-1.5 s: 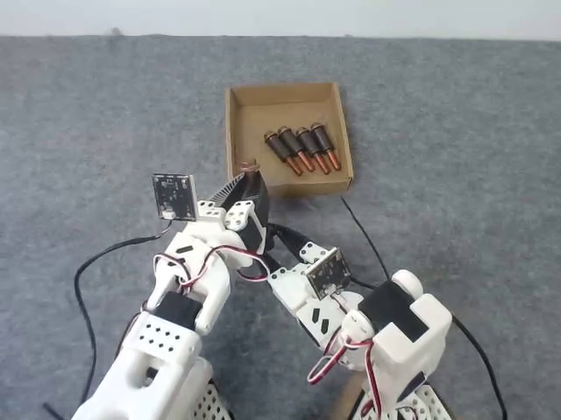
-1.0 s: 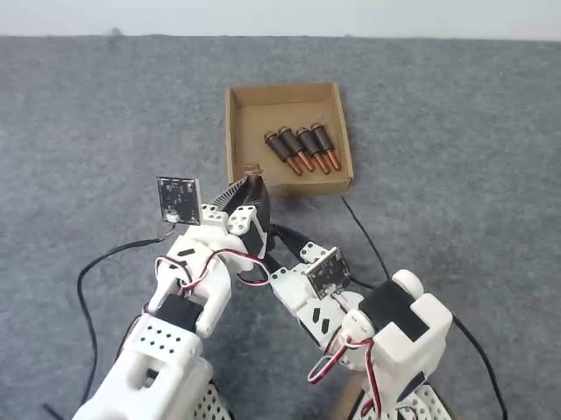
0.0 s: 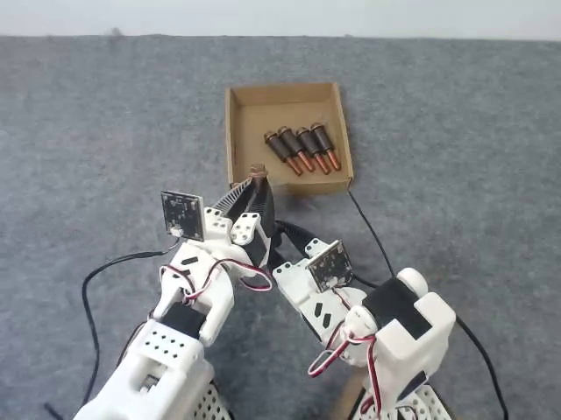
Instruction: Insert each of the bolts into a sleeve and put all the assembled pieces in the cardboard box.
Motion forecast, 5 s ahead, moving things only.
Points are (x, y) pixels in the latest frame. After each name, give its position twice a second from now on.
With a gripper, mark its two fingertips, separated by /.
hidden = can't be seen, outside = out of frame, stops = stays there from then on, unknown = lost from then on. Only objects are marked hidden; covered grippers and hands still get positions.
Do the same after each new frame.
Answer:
copper bolt: (259, 193) (262, 194) (264, 195) (267, 198) (261, 196) (219, 222) (212, 240) (218, 250) (222, 250) (224, 247) (222, 244)
black sleeve: (270, 232) (273, 232) (275, 232) (275, 234) (276, 234) (276, 234) (280, 231) (280, 231) (280, 231) (281, 236) (281, 238)
left gripper: (252, 179)/(265, 178) (254, 180)/(267, 179) (257, 180)/(270, 180) (261, 183)/(274, 183) (255, 183)/(267, 182) (214, 210)/(226, 210) (206, 226)/(218, 226) (212, 237)/(224, 237) (217, 238)/(229, 238) (219, 235)/(231, 236) (219, 231)/(231, 233)
right gripper: (263, 235)/(276, 224) (266, 235)/(279, 224) (268, 234)/(282, 224) (267, 236)/(283, 226) (267, 236)/(283, 226) (267, 235)/(284, 226) (270, 233)/(287, 223) (270, 233)/(287, 223) (270, 233)/(287, 223) (272, 239)/(289, 229) (273, 241)/(289, 231)

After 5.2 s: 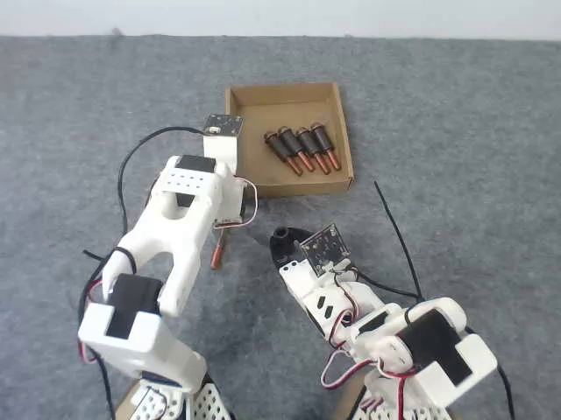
copper bolt: (222, 243) (227, 248) (218, 242) (206, 233) (195, 224) (198, 195) (205, 184) (205, 181) (207, 184) (216, 186) (224, 184)
black sleeve: (281, 238) (281, 238) (281, 238) (281, 238) (281, 238) (281, 238) (279, 233) (272, 220) (260, 211) (254, 213) (254, 216)
left gripper: (219, 229)/(231, 232) (224, 233)/(236, 235) (215, 227)/(227, 228) (202, 218)/(215, 219) (190, 209)/(202, 210) (192, 178)/(205, 177) (196, 168)/(210, 161) (195, 165)/(210, 158) (197, 169)/(212, 162) (206, 173)/(221, 166) (216, 171)/(231, 165)
right gripper: (273, 241)/(289, 231) (273, 241)/(289, 231) (273, 241)/(289, 231) (273, 241)/(289, 231) (273, 241)/(289, 231) (273, 241)/(289, 231) (270, 234)/(287, 225) (262, 221)/(280, 212) (251, 213)/(267, 202) (245, 215)/(261, 204) (246, 220)/(262, 208)

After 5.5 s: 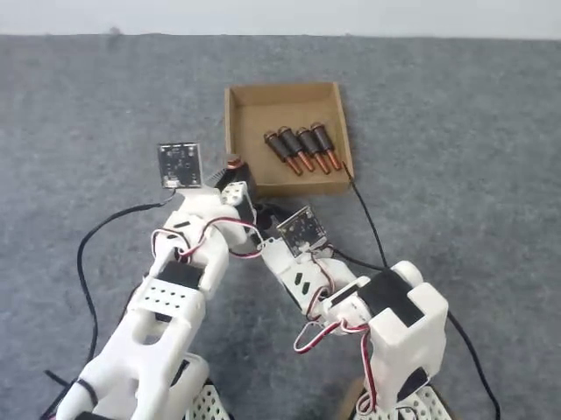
copper bolt: (237, 182) (245, 185) (248, 190) (250, 191) (252, 192) (254, 192) (257, 192) (262, 194) (271, 201) (279, 207) (283, 210)
black sleeve: (259, 213) (259, 215) (264, 218) (267, 217) (270, 216) (273, 214) (273, 216) (274, 216) (278, 213) (282, 210) (283, 207)
left gripper: (227, 170)/(243, 164) (234, 171)/(250, 167) (238, 177)/(254, 172) (240, 177)/(257, 173) (242, 178)/(259, 173) (245, 178)/(261, 173) (247, 179)/(264, 175) (252, 181)/(268, 178) (254, 190)/(275, 189) (256, 199)/(282, 200) (250, 203)/(284, 206)
right gripper: (252, 217)/(266, 207) (252, 219)/(267, 208) (256, 221)/(272, 211) (259, 220)/(274, 209) (262, 219)/(277, 208) (265, 218)/(280, 207) (265, 220)/(280, 209) (266, 220)/(282, 210) (270, 216)/(287, 206) (274, 212)/(291, 203) (275, 208)/(293, 199)

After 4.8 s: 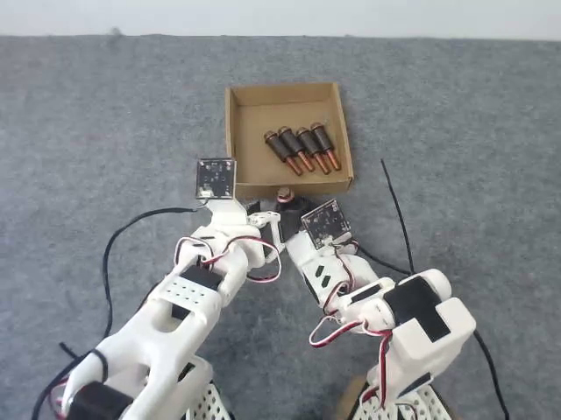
copper bolt: (284, 211) (282, 208) (281, 205) (289, 204) (307, 203) (323, 192) (336, 175) (330, 147) (330, 150) stops
black sleeve: (284, 208) (282, 205) (281, 203) (289, 202) (307, 200) (322, 188) (334, 170) (328, 141) (329, 144) stops
assembled bolt and sleeve: (283, 153) (283, 153) (283, 153) (283, 153) (283, 153) (283, 153) (283, 153) (283, 153) (282, 153) (275, 158) (271, 161)
assembled bolt and sleeve: (296, 149) (296, 149) (296, 149) (296, 149) (296, 149) (296, 149) (296, 149) (296, 149) (295, 150) (289, 153) (285, 156)
assembled bolt and sleeve: (313, 150) (313, 150) (313, 150) (313, 150) (313, 150) (313, 150) (313, 150) (313, 150) (311, 150) (304, 154) (300, 156)
assembled bolt and sleeve: (326, 146) (326, 146) (326, 146) (326, 146) (326, 146) (326, 146) (326, 146) (326, 146) (323, 147) (317, 150) (314, 151)
left gripper: (257, 204)/(286, 207) (241, 202)/(280, 205) (214, 203)/(246, 205) (187, 216)/(199, 215) (186, 241)/(198, 240) (186, 255)/(197, 256) (186, 264)/(197, 265) (186, 264)/(197, 265) (185, 261)/(196, 262) (184, 258)/(196, 259) (183, 252)/(195, 252)
right gripper: (276, 210)/(294, 200) (274, 206)/(291, 196) (273, 204)/(290, 193) (280, 202)/(298, 192) (300, 199)/(317, 189) (315, 188)/(331, 180) (326, 171)/(342, 165) (320, 144)/(336, 138) (322, 147)/(337, 143) (323, 147)/(341, 142) (337, 151)/(356, 146)

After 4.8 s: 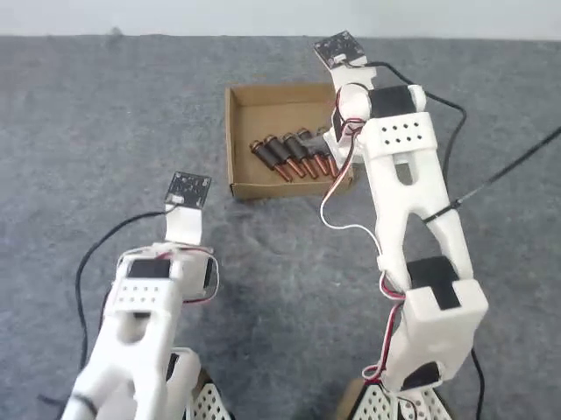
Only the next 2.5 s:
right gripper: (323, 147)/(344, 142) (356, 167)/(373, 162) (375, 222)/(389, 216) (384, 260)/(394, 255) (382, 291)/(393, 287) (382, 292)/(393, 289)

